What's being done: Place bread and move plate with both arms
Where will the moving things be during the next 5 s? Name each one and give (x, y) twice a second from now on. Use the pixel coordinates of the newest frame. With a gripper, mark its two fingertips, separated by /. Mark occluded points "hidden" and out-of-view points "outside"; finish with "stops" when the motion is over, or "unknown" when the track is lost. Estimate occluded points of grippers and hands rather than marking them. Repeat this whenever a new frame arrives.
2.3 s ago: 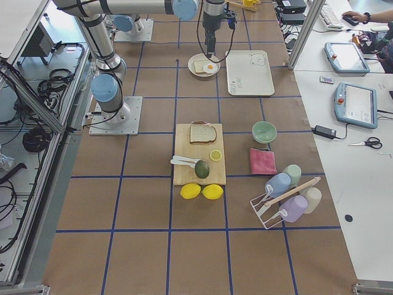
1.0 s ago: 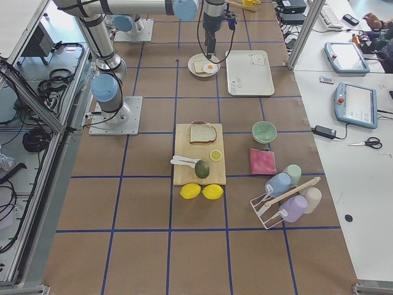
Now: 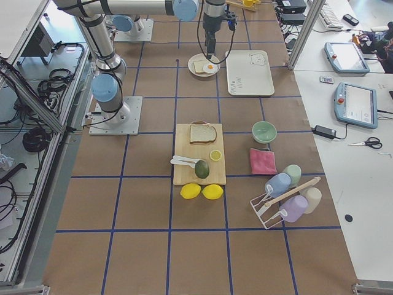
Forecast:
brown-crusted bread slice: (203, 133) (203, 133) (203, 133) (203, 133) (203, 133) (203, 133) (203, 133) (203, 133) (203, 133) (203, 133) (205, 124)
robot's right gripper: (207, 47)/(209, 59) (207, 47)/(209, 59) (209, 50)/(210, 62) (211, 62)/(210, 74) (211, 89)/(208, 102) (208, 112)/(204, 123) (209, 120)/(206, 128) (209, 124)/(206, 131) (209, 125)/(207, 131) (207, 126)/(206, 128) (207, 122)/(207, 123)

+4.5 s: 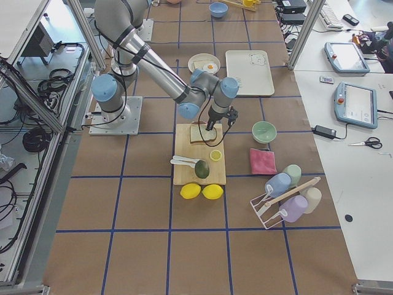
brown-crusted bread slice: (203, 133) (205, 123) (208, 112) (210, 100) (208, 84) (206, 68) (205, 61) (205, 63) stops
robot's right gripper: (207, 126)/(206, 128) (207, 122)/(207, 122) (210, 114)/(210, 115) (217, 86)/(216, 86) (214, 58)/(214, 59) (210, 51)/(210, 51) (210, 51)/(210, 52) (209, 54)/(209, 54) (208, 53)/(206, 54) (208, 50)/(206, 52) (220, 44)/(216, 54)

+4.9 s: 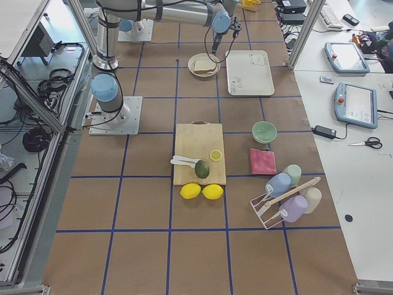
brown-crusted bread slice: (204, 65) (204, 65) (204, 65) (204, 65) (204, 65) (207, 66) (210, 68) (224, 65) (238, 63) (247, 63) (249, 67)
round cream plate: (204, 65) (204, 65) (204, 65) (204, 65) (204, 65) (206, 66) (208, 67) (222, 65) (237, 63) (245, 63) (247, 67)
bread slice with fried egg: (204, 67) (204, 67) (204, 67) (204, 67) (204, 67) (207, 68) (209, 69) (223, 67) (238, 65) (246, 66) (248, 69)
robot's left gripper: outside (210, 15)/(213, 22) (204, 37)/(207, 44) (201, 46)/(204, 53) (201, 53)/(203, 57) (202, 56)/(202, 57) (206, 52)/(206, 52) (217, 48)/(217, 48) (235, 49)/(235, 49) (244, 56)/(244, 56) (244, 59)/(244, 59)
robot's right gripper: (219, 44)/(215, 53) (222, 49)/(221, 60) (221, 50)/(220, 61) (217, 45)/(216, 57) (215, 43)/(214, 56) (213, 44)/(212, 56) stops

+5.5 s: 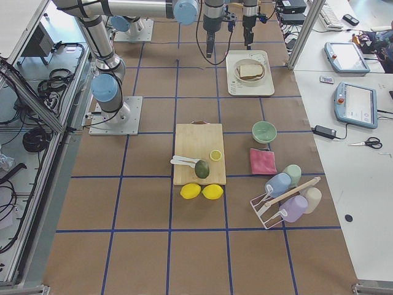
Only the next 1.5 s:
robot's left gripper: (246, 48)/(248, 51) (237, 12)/(237, 19) outside outside

